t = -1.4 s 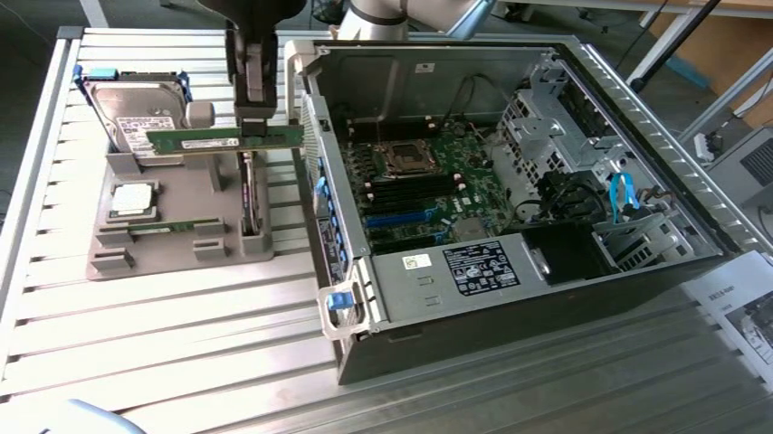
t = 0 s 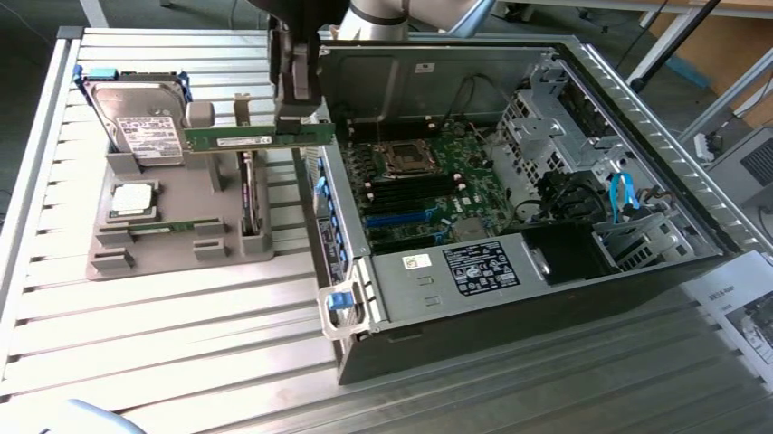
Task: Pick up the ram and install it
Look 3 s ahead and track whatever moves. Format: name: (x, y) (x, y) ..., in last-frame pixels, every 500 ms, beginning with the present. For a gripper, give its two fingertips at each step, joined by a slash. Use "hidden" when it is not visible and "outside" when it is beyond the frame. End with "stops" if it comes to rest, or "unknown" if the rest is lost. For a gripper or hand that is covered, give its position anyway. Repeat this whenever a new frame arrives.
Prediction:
green RAM stick: (260, 137) (273, 136) (285, 136) (297, 135) (310, 134) (323, 132) (333, 131)
gripper: (287, 126)/(287, 127) (298, 125)/(299, 127) (311, 125)/(311, 126) (323, 124)/(323, 125) (335, 123)/(335, 125) (347, 123)/(348, 124) (360, 122)/(360, 123)

